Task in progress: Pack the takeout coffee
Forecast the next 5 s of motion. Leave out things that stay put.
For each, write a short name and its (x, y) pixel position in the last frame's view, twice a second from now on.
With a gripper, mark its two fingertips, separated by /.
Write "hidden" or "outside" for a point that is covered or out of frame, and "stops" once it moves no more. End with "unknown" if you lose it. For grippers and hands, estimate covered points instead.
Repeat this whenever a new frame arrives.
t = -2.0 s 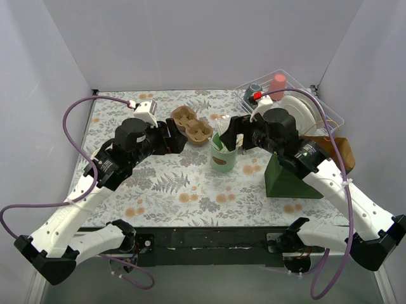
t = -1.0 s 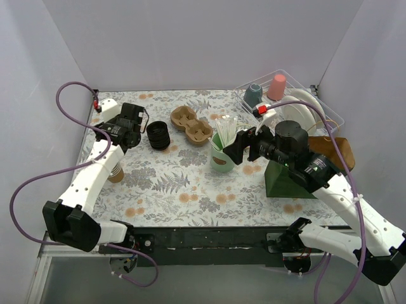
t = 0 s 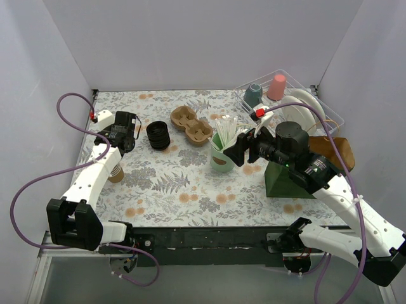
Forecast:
brown paper cup: hidden hidden hidden hidden hidden (157, 152) (183, 179) (187, 184) stops
robot's left gripper: (108, 152)/(112, 150) (108, 152)/(110, 150) (107, 149)/(109, 149) (105, 139)/(106, 139) (103, 122)/(105, 122) (166, 143)/(167, 143) (189, 172)/(191, 172) (191, 178)/(197, 179) (186, 159)/(206, 161) (150, 126)/(167, 122) (156, 123)/(168, 121)
robot's right gripper: (224, 150)/(238, 140) (224, 150)/(238, 140) (223, 151)/(237, 141) (222, 152)/(236, 142) (221, 151)/(235, 141) (237, 146)/(253, 137) (249, 146)/(266, 139) (248, 147)/(266, 139) (248, 149)/(265, 142) (246, 151)/(263, 143) (245, 151)/(262, 143)

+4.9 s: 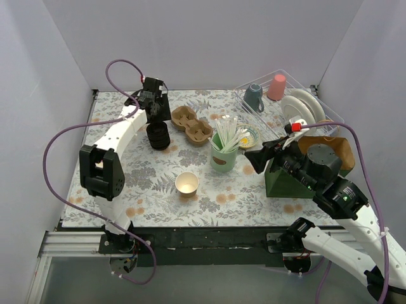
black cup lid: (157, 130) (157, 130) (157, 130) (156, 129) (158, 119) (177, 112) (192, 110) (195, 115) (197, 117) (198, 120) (201, 136)
robot's left gripper: (154, 121)/(166, 119) (158, 125)/(167, 124) (160, 128)/(167, 127) (162, 128)/(165, 128) (163, 120)/(166, 119) (189, 97)/(190, 96) (192, 111)/(192, 111) (193, 117)/(192, 118) (195, 118)/(194, 119) (195, 122)/(191, 126) (169, 124)/(184, 115)
robot's right gripper: (246, 151)/(262, 143) (244, 151)/(260, 143) (246, 151)/(261, 142) (246, 150)/(261, 143) (246, 150)/(261, 142) (233, 132)/(245, 125) (219, 117)/(226, 112) (208, 116)/(212, 112) (200, 118)/(202, 116) (202, 117)/(202, 117) (211, 134)/(211, 134)

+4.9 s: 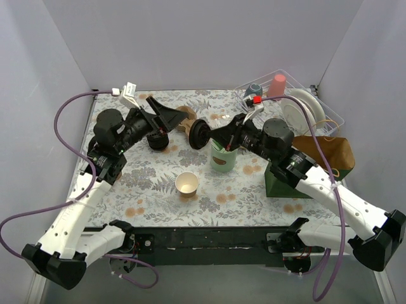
brown paper cup: (187, 185) (187, 185) (187, 185) (192, 185) (195, 185) stops
black cup lid: (199, 134) (211, 148) (219, 157) (220, 161) (206, 172) (199, 179) (196, 181) stops
robot's left gripper: (173, 118)/(187, 112) (159, 171)/(166, 167) (169, 184)/(170, 183) (180, 187)/(182, 186) (168, 175)/(183, 167) (139, 158)/(161, 148) (135, 164)/(157, 155) (135, 162)/(157, 153) (140, 162)/(162, 155) (168, 174)/(181, 171) (176, 183)/(184, 179)
robot's right gripper: (209, 131)/(209, 131) (228, 149)/(228, 149) (230, 152)/(230, 152) (231, 155)/(231, 155) (217, 164)/(217, 164) (207, 171)/(207, 171) (203, 173)/(203, 173) (203, 175)/(203, 175) (200, 174)/(203, 172) (198, 174)/(201, 172) (194, 179)/(196, 178)

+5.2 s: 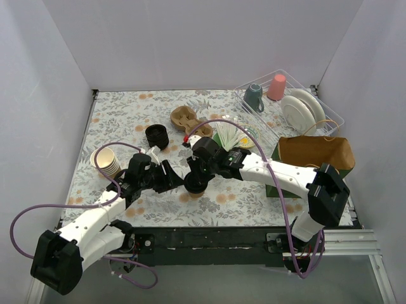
robot's left gripper: (177, 185)/(184, 182) (176, 184)/(182, 180) (175, 184)/(182, 179) (173, 178)/(184, 173) (178, 183)/(187, 179) stops
robot's right gripper: (194, 180)/(196, 179) (192, 179)/(194, 178) (192, 179)/(193, 178) (191, 179)/(193, 178) (192, 179)/(194, 178) (193, 180)/(196, 178) (197, 173)/(204, 170) (199, 173)/(205, 171) (200, 177)/(203, 176) stops

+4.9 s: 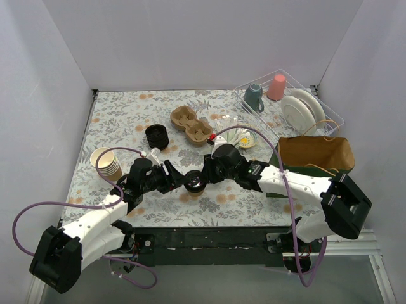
robot's left gripper: (180, 184)/(188, 180) (180, 184)/(188, 180) (180, 184)/(187, 179) (173, 176)/(185, 169) (165, 155)/(185, 151) (163, 155)/(184, 155) (169, 133)/(190, 134) (175, 119)/(195, 122) (179, 157)/(200, 163) (187, 175)/(209, 183) (183, 175)/(206, 182)
robot's right gripper: (201, 176)/(203, 175) (201, 178)/(206, 176) (201, 179)/(204, 178) (199, 175)/(203, 174) (200, 163)/(206, 161) (225, 137)/(234, 133) (242, 137)/(252, 134) (258, 140)/(270, 137) (256, 142)/(270, 137) (255, 147)/(270, 142) (254, 152)/(269, 147)

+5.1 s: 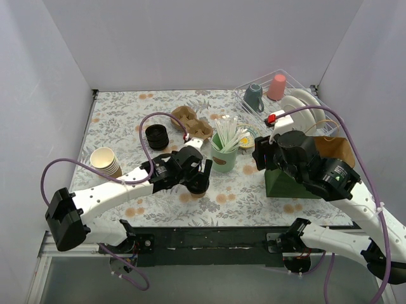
brown paper cup: (197, 186) (197, 186) (197, 186) (195, 181) (188, 167) (180, 149) stops
black cup lid: (197, 183) (197, 183) (197, 183) (195, 180) (188, 164) (180, 144) stops
green paper bag: (308, 167) (308, 167) (308, 167) (308, 167) (308, 167) (308, 167) (308, 167) (308, 167) (300, 171) (278, 179) (259, 177)
robot's left gripper: (184, 175)/(206, 181) (186, 176)/(207, 182) (187, 177)/(207, 183) (187, 175)/(204, 180) (170, 154)/(187, 156) (171, 141)/(187, 142) (169, 131)/(191, 132) (169, 118)/(193, 119) (165, 123)/(189, 125) (156, 122)/(181, 123) (149, 126)/(175, 126)
robot's right gripper: (254, 153)/(268, 147) (254, 153)/(268, 148) (255, 153)/(270, 148) (256, 153)/(270, 148) (255, 154)/(270, 149) (254, 155)/(269, 149) (257, 151)/(273, 146) (272, 151)/(287, 148) (272, 161)/(272, 161) (252, 173)/(252, 173) (225, 162)/(226, 162)

